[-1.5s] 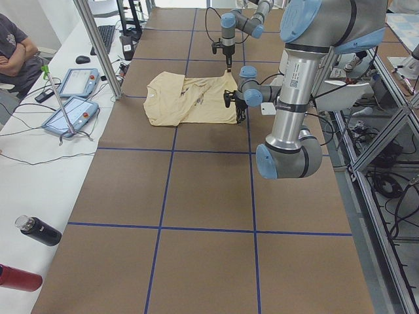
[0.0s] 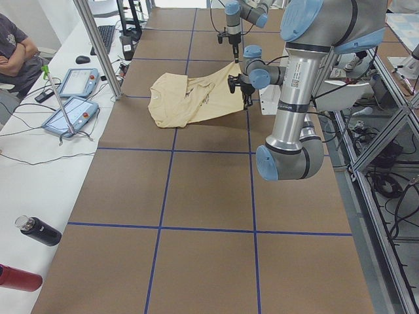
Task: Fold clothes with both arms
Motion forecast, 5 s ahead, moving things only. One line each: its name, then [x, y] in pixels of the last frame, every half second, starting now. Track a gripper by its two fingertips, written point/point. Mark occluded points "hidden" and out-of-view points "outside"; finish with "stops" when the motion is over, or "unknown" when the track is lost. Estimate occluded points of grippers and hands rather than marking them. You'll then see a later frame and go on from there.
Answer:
robot's left gripper: [248, 109]/[248, 109] [260, 104]/[260, 104] [241, 96]/[241, 96] [203, 95]/[203, 95] [179, 111]/[179, 111] [176, 112]/[176, 112] [175, 114]/[175, 114] [175, 117]/[175, 117] [175, 118]/[175, 118] [173, 118]/[173, 118] [173, 115]/[173, 115]
robot's right gripper: [240, 62]/[240, 62] [250, 58]/[250, 58] [230, 55]/[230, 54] [202, 51]/[202, 51] [186, 63]/[186, 63] [183, 67]/[184, 66] stops

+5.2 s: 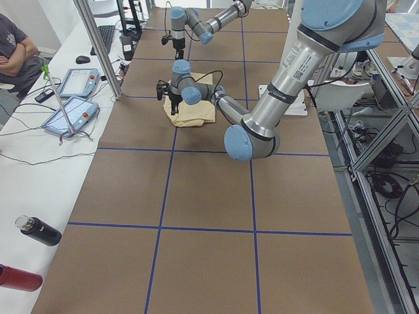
pale yellow shirt: [191, 101] [191, 101] [191, 101] [191, 101] [191, 101] [191, 100] [194, 98] [197, 96] [202, 92] [219, 83] [229, 79]
robot's left gripper: [173, 115]/[173, 114] [174, 117]/[173, 108] [175, 115]/[175, 102] [177, 110]/[176, 97] [177, 109]/[177, 96] stops
robot's right gripper: [181, 68]/[181, 68] [179, 69]/[181, 65] [188, 68]/[192, 63] [203, 75]/[207, 69] [208, 78]/[211, 73] [211, 79]/[212, 76] [213, 77]/[213, 77] [219, 71]/[219, 71] [233, 62]/[233, 62] [252, 61]/[252, 61] [265, 63]/[265, 63]

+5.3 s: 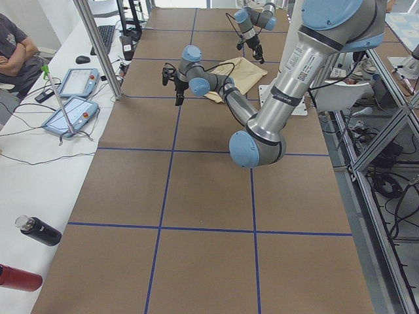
robot's left gripper: [177, 106]/[177, 92] [199, 99]/[199, 85] [228, 100]/[224, 87] [237, 105]/[232, 95] [233, 106]/[229, 96] [231, 108]/[226, 99] [231, 108]/[227, 100] [230, 107]/[227, 99] [231, 107]/[227, 100] [231, 106]/[228, 100] [229, 103]/[229, 103]
robot's right gripper: [264, 63]/[264, 63] [235, 59]/[239, 56] [213, 53]/[216, 51] [209, 53]/[211, 51] stops

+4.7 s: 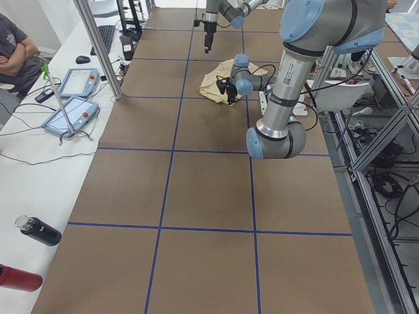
pale yellow shirt: [229, 80] [229, 80] [227, 82] [221, 85] [215, 89] [210, 91] [204, 93] [199, 96] stops
robot's left gripper: [230, 105]/[228, 101] [230, 102]/[230, 102] [226, 101]/[226, 101] [212, 103]/[212, 103] [198, 104]/[198, 104] [182, 101]/[182, 101] [167, 101]/[167, 100] [163, 100]/[163, 98] [167, 103]/[166, 90] [176, 111]/[174, 97] [179, 116]/[177, 103]
robot's right gripper: [207, 53]/[209, 51] [206, 54]/[209, 51] [206, 53]/[209, 50] [204, 52]/[207, 49] [204, 52]/[207, 49] [204, 52]/[206, 49] [203, 52]/[206, 49] [203, 52]/[206, 50] [205, 55]/[206, 52] [209, 67]/[208, 61] [217, 78]/[214, 71]

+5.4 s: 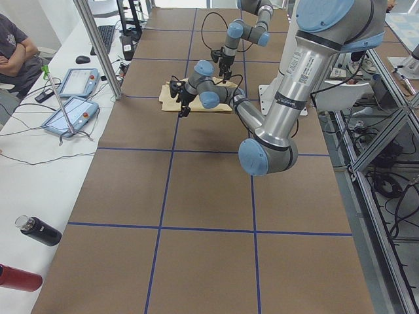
robot's right gripper: [225, 85]/[222, 78] [226, 86]/[224, 82] [228, 87]/[226, 83] [228, 87]/[227, 85] [227, 85]/[227, 85] [226, 82]/[226, 82] [229, 80]/[229, 80] [230, 81]/[230, 81] [228, 81]/[225, 76] [218, 78]/[214, 69] [210, 82]/[206, 72]

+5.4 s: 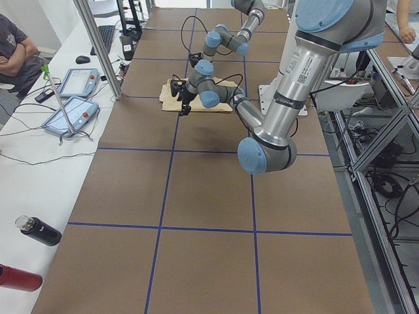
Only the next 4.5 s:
robot's left gripper: [180, 115]/[179, 102] [180, 115]/[179, 102] [180, 115]/[179, 102] [180, 115]/[179, 101] [181, 107]/[179, 94] [182, 98]/[181, 84] [182, 96]/[181, 81] [182, 95]/[182, 80] [183, 94]/[182, 80] [197, 90]/[196, 76]
robot's right gripper: [202, 83]/[199, 73] [199, 85]/[195, 75] [195, 80]/[191, 70] [190, 73]/[186, 64] [184, 77]/[180, 67] [181, 81]/[178, 72] [181, 84]/[178, 75] [181, 82]/[179, 73] [179, 76]/[176, 68] [186, 63]/[184, 56]

